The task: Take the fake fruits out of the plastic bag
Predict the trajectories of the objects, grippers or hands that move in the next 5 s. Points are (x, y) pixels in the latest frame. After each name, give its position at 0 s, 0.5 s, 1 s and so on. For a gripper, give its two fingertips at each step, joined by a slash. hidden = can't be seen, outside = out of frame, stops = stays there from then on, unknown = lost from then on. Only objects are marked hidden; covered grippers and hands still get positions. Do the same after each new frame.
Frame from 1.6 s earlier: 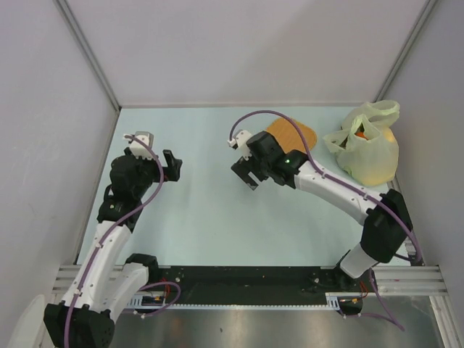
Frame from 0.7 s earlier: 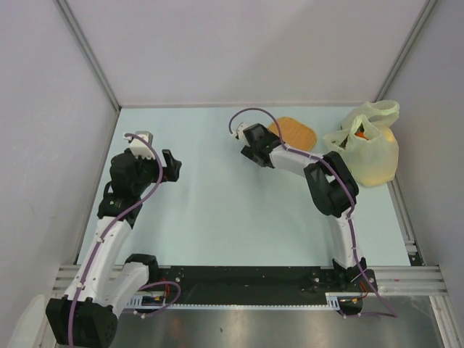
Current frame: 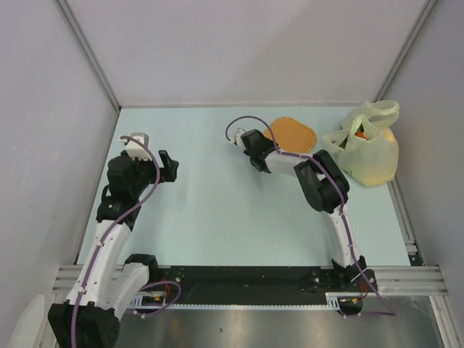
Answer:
woven wicker tray: (289, 139) (271, 163) (259, 189) (257, 220) stops
pale green plastic bag: (365, 144) (365, 144) (365, 144) (365, 144) (365, 144) (365, 144) (365, 144) (365, 144) (365, 144) (365, 144) (321, 127)
robot's left gripper: (153, 162)/(177, 162) (152, 163)/(177, 164) (148, 168)/(173, 171) (147, 169)/(173, 172) (160, 140)/(184, 148) (254, 105)/(270, 122) (277, 120)/(292, 135) (260, 126)/(276, 143) (254, 123)/(271, 140) (252, 123)/(269, 140) (218, 115)/(239, 126)
robot's right gripper: (269, 152)/(274, 144) (263, 161)/(264, 159) (242, 223)/(242, 221) (249, 257)/(249, 245) (242, 191)/(253, 175) (365, 107)/(389, 110) (358, 139)/(377, 145) (331, 130)/(350, 134) (341, 125)/(356, 126) (349, 123)/(359, 124) (292, 79)/(292, 79)

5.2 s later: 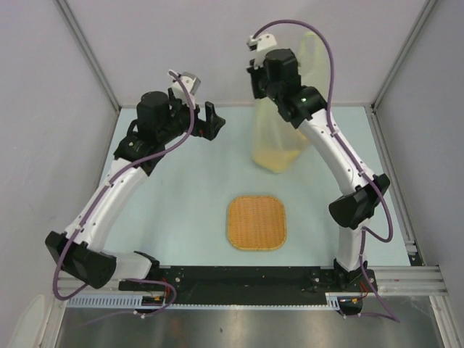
pale green plastic bag: (286, 113) (258, 130) (249, 136) (249, 136) (253, 129) (253, 117) (236, 117) (238, 126) (236, 130) (233, 135) (232, 143)
fake orange: hidden hidden hidden hidden hidden hidden (234, 134) (226, 135) (221, 139) (219, 145) hidden
yellow fake fruit: hidden hidden hidden hidden hidden hidden (225, 109) (219, 124) (214, 128) (210, 133) hidden
brown fake longan bunch: hidden hidden hidden hidden hidden hidden hidden (212, 138) (210, 138) (207, 140) (210, 150)
robot's left gripper: (202, 110)/(225, 120) (192, 107)/(217, 119) (220, 85)/(239, 104) (248, 59)/(265, 80) (273, 74)/(273, 74) (225, 30)/(225, 30) (204, 83)/(204, 83) (207, 123)/(207, 123) (205, 127)/(205, 127) (197, 128)/(197, 128) (194, 136)/(194, 136)
robot's right gripper: (255, 80)/(255, 80) (259, 134)/(259, 134) (271, 142)/(271, 142) (269, 146)/(269, 146) (274, 143)/(274, 143) (296, 56)/(296, 56) (294, 91)/(294, 91) (288, 116)/(303, 113) (245, 114)/(249, 112) (223, 155)/(226, 154) (231, 128)/(234, 127)

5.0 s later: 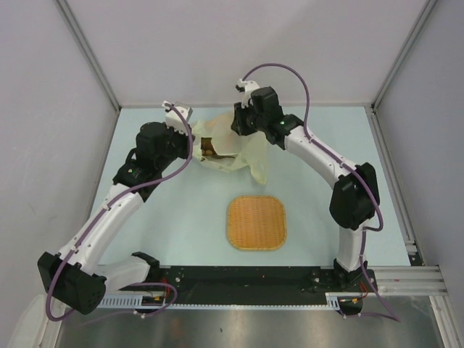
dark red fake grapes: hidden hidden (239, 136) (234, 134) (237, 138) (240, 141) (240, 142) (240, 143) (239, 145) (239, 146) hidden
brown fake longan bunch: (210, 150) (208, 149) (206, 154) (207, 156) (210, 155) hidden hidden hidden hidden (218, 158) hidden
robot's left gripper: (194, 136)/(194, 136) (191, 136)/(191, 136) (186, 150)/(186, 150) (191, 151)/(191, 151) (189, 156)/(189, 156) (192, 162)/(192, 162) (193, 162)/(193, 162) (190, 170)/(190, 170) (193, 171)/(193, 171) (193, 162)/(193, 162) (187, 155)/(187, 155)
robot's right gripper: (231, 128)/(234, 127) (212, 154)/(213, 153) (253, 115)/(257, 113) (228, 164)/(232, 161) (253, 152)/(257, 150) (238, 159)/(244, 153) (232, 176)/(235, 173) (224, 159)/(227, 156) (231, 151)/(237, 147) (220, 141)/(232, 133) (209, 154)/(227, 143)

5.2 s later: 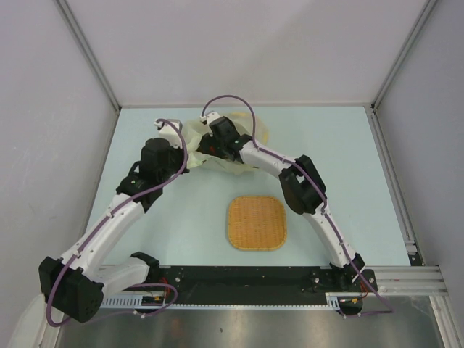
fake orange: (214, 149) (215, 149) (217, 147) (216, 148) (215, 146) (214, 145) (214, 145) hidden (218, 141) (226, 160) (233, 165)
dark red fake grapes: hidden hidden (239, 146) hidden hidden hidden hidden hidden hidden (236, 136) hidden
brown fake longan bunch: hidden (210, 153) (216, 155) (214, 156) (210, 156) (207, 155) (206, 154) (206, 154) (213, 152) (220, 169) (222, 175)
robot's left gripper: (187, 155)/(187, 155) (188, 156)/(188, 156) (191, 163)/(191, 163) (191, 162)/(191, 162) (190, 162)/(190, 162) (191, 162)/(191, 162) (191, 167)/(191, 167) (190, 167)/(190, 167) (189, 164)/(189, 164) (188, 159)/(188, 159) (192, 187)/(192, 187)
robot's right gripper: (211, 154)/(229, 142) (219, 152)/(227, 146) (225, 137)/(233, 131) (218, 153)/(233, 142) (212, 144)/(225, 136) (210, 151)/(228, 141) (210, 146)/(229, 138) (213, 144)/(227, 137) (211, 137)/(227, 130) (217, 159)/(232, 148) (226, 170)/(243, 157)

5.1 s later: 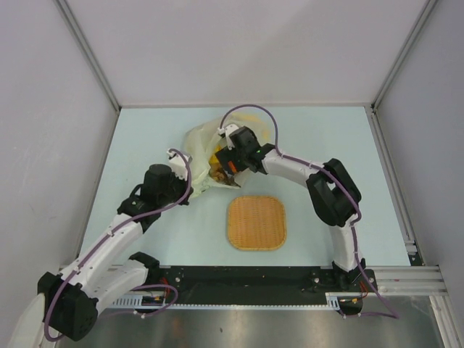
fake orange: (234, 165) (234, 163) (235, 164) (234, 163) (235, 164) (235, 167) (236, 158) (236, 170) (246, 210) hidden hidden
brown fake longan bunch: (222, 175) (225, 173) (225, 174) (225, 175) (225, 176) (225, 184) (227, 181) (227, 180) stops
robot's right gripper: (228, 170)/(246, 157) (228, 160)/(245, 155) (226, 159)/(241, 155) (218, 148)/(232, 142) (225, 156)/(239, 150) (225, 172)/(244, 163) (225, 156)/(243, 149) (227, 168)/(242, 155) (236, 226)/(241, 205) (236, 219)/(241, 199) (236, 219)/(241, 199)

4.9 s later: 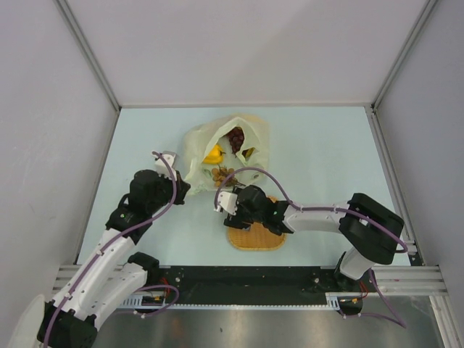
robot's left gripper: (189, 185)/(189, 185) (189, 185)/(189, 185) (190, 186)/(190, 186) (191, 186)/(191, 186) (191, 186)/(191, 186) (191, 186)/(191, 186) (191, 187)/(191, 187) (186, 162)/(186, 162) (188, 169)/(188, 169) stops
robot's right gripper: (236, 218)/(241, 198) (234, 223)/(240, 200) (237, 224)/(244, 200) (245, 222)/(254, 200) (245, 220)/(253, 202) (233, 218)/(243, 198) (219, 196)/(231, 176) (219, 145)/(228, 138) (202, 160)/(217, 148) (201, 165)/(215, 153) (210, 157)/(210, 157)

